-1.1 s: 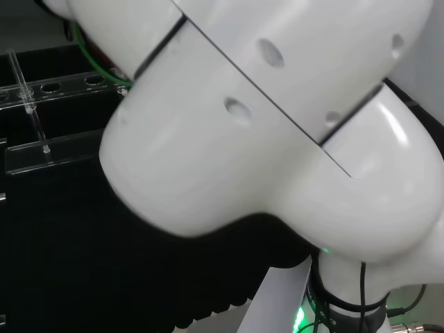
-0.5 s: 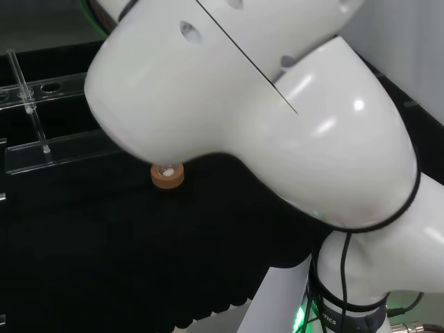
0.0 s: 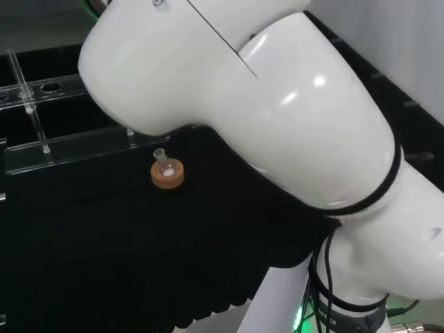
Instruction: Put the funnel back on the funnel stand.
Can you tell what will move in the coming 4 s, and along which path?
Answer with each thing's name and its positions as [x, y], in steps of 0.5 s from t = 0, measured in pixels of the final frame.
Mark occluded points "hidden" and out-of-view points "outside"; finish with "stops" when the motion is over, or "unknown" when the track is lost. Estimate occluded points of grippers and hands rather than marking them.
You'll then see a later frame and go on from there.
robot's hand: [137, 31] [130, 36] [132, 39] [139, 47] [138, 55] [134, 54] [134, 49] [144, 40] [161, 38]

